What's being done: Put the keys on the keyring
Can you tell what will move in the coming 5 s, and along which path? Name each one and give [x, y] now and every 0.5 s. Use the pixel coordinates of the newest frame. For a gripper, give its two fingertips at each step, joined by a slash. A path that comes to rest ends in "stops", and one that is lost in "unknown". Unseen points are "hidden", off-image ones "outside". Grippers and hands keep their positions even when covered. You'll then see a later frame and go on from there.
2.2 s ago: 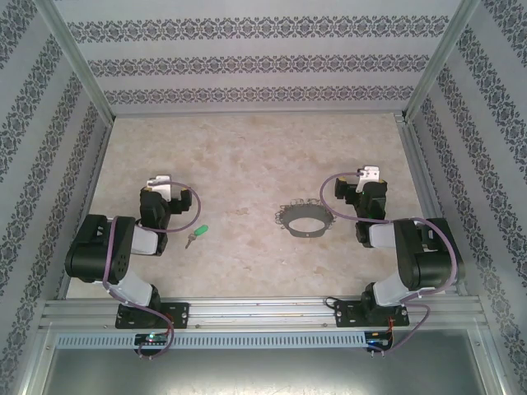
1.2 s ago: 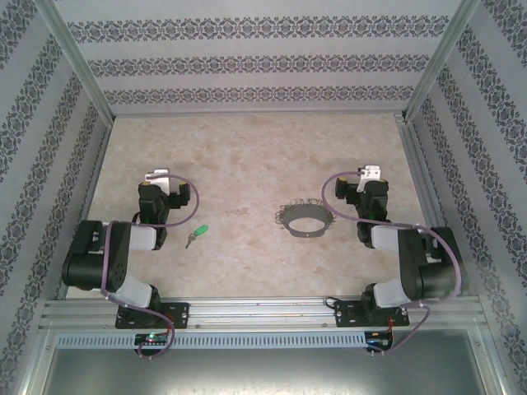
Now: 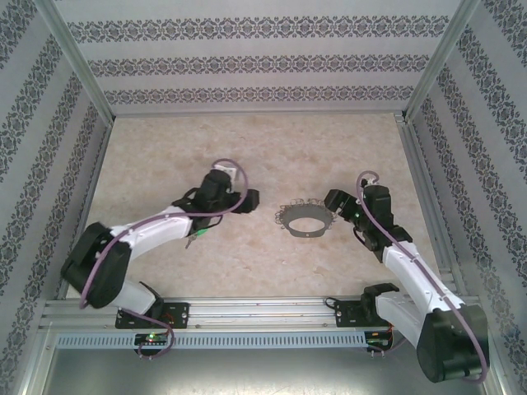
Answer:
gray metal oval plate with keyrings: [306, 218] [306, 218] [306, 218] [306, 218] [295, 217] [282, 216] [271, 215] [269, 214] [265, 210] [255, 204] [252, 203]
robot's left gripper: [231, 192]/[255, 195] [278, 199]/[302, 212] [272, 209]/[294, 224] [270, 210]/[292, 225] [252, 205]/[276, 217] [229, 201]/[254, 211] [224, 201]/[249, 210] [224, 200]/[249, 210] [219, 198]/[244, 207] [217, 196]/[243, 204] [224, 186]/[251, 193]
robot's right gripper: [330, 195]/[349, 206] [342, 198]/[364, 213] [351, 197]/[373, 215] [347, 191]/[369, 208] [312, 200]/[332, 208] [292, 216]/[308, 222] [276, 229]/[291, 233] [275, 226]/[289, 230] [274, 221]/[287, 228] [267, 200]/[278, 207] [275, 208]/[288, 213]

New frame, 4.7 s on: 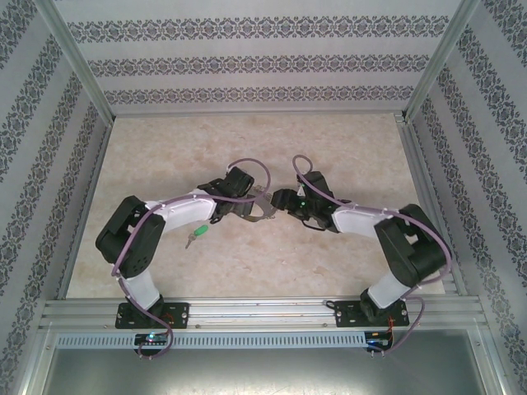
gray metal oval plate with keyrings: [252, 203] [252, 203] [252, 203] [252, 203] [252, 203] [252, 203] [252, 203] [252, 203] [254, 201] [260, 195] [265, 189]
robot's left gripper: [218, 193]/[245, 202] [222, 183]/[250, 190] [215, 182]/[244, 188] [213, 184]/[242, 190] [212, 185]/[241, 190] [213, 185]/[241, 191] [213, 185]/[242, 191] [213, 186]/[242, 192] [213, 187]/[242, 192] [214, 177]/[243, 181] [224, 162]/[252, 169]
robot's right gripper: [273, 200]/[285, 206] [268, 224]/[279, 225] [258, 225]/[269, 226] [262, 218]/[273, 218] [261, 216]/[270, 217] [262, 216]/[270, 216] [264, 214]/[270, 213] [265, 215]/[269, 215] [267, 215]/[267, 215] [267, 192]/[267, 192] [281, 167]/[282, 166]

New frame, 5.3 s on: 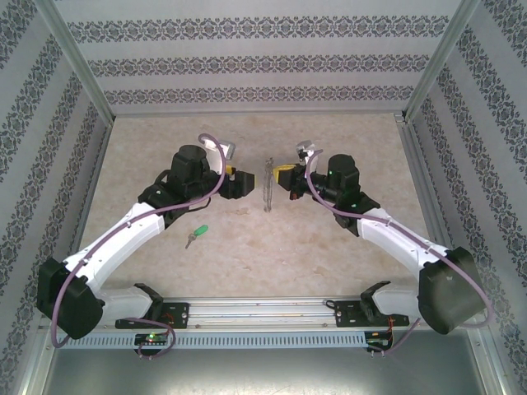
gray metal oval plate with keyrings: [268, 185] [265, 193] [263, 204] [263, 201] [265, 197] [268, 193] [265, 195] [261, 197] [254, 197] [256, 200] [278, 195]
robot's left gripper: [236, 170]/[255, 177] [258, 176]/[265, 181] [262, 176]/[268, 180] [264, 177]/[269, 181] [266, 175]/[270, 178] [261, 172]/[267, 176] [263, 174]/[268, 177] [265, 174]/[269, 177] [266, 172]/[267, 173] [265, 172]/[265, 173] [266, 178]/[266, 178]

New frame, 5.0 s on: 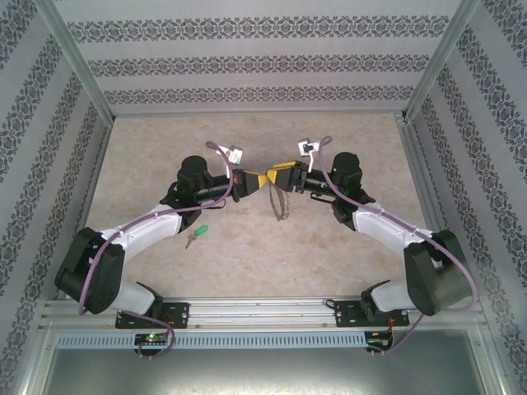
gray metal oval plate with keyrings: [278, 195] [266, 207] [265, 204] [268, 195] [274, 206] [271, 201] [272, 205] [269, 204] [267, 202] [265, 199] [268, 193]
robot's left gripper: [266, 178]/[266, 178] [266, 179]/[266, 179] [266, 179]/[266, 179] [266, 180]/[266, 180] [266, 180]/[266, 180] [266, 180]/[266, 180] [266, 180]/[266, 180] [266, 180]/[266, 180] [266, 179]/[266, 180] [255, 172]/[264, 180] [257, 175]/[263, 179]
robot's right gripper: [269, 172]/[274, 168] [279, 178]/[283, 175] [272, 184]/[275, 182] [268, 187]/[271, 185] [268, 183]/[268, 183] [269, 182]/[269, 182] [273, 178]/[276, 175] [270, 180]/[273, 178] [268, 182]/[268, 182] [274, 183]/[274, 183] [275, 177]/[275, 177]

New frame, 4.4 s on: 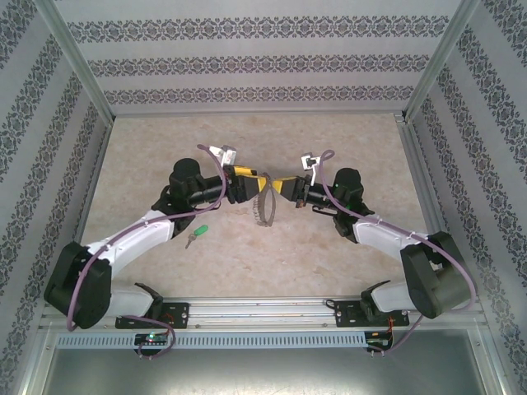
gray metal oval plate with keyrings: [264, 200] [267, 194] [270, 189] [269, 183] [267, 176] [266, 174] [264, 175] [257, 176] [252, 177] [259, 180] [263, 185]
robot's left gripper: [257, 173]/[265, 181] [256, 177]/[263, 181] [259, 168]/[263, 171] [256, 159]/[260, 161] [252, 152]/[255, 153] [254, 151]/[256, 151] [254, 152]/[256, 152] [253, 153]/[255, 153] [254, 154]/[255, 154] [255, 155]/[255, 155] [256, 162]/[256, 162]
robot's right gripper: [274, 183]/[274, 183] [276, 179]/[276, 179] [273, 166]/[273, 166] [267, 153]/[267, 153] [263, 152]/[263, 152] [261, 153]/[261, 153] [260, 153]/[261, 153] [257, 155]/[257, 155] [257, 155]/[257, 155] [257, 155]/[258, 154] [275, 152]/[277, 151]

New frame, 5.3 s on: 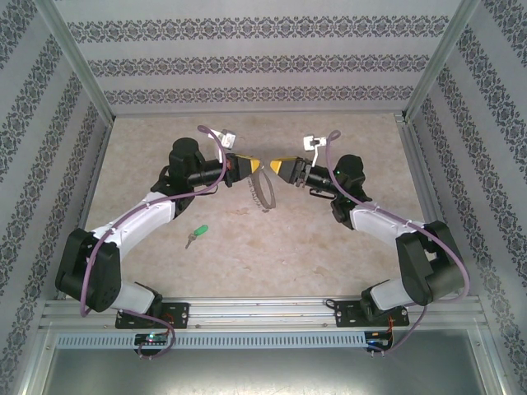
robot's left gripper: [258, 163]/[258, 163] [259, 165]/[259, 165] [260, 166]/[260, 166] [253, 159]/[261, 164] [247, 155]/[253, 157] [253, 156]/[256, 157] [256, 157]/[259, 158] [258, 158]/[261, 159] stops
robot's right gripper: [271, 163]/[273, 162] [265, 167]/[267, 165] [263, 167]/[264, 166] [264, 166]/[264, 166] [267, 158]/[267, 158] stops

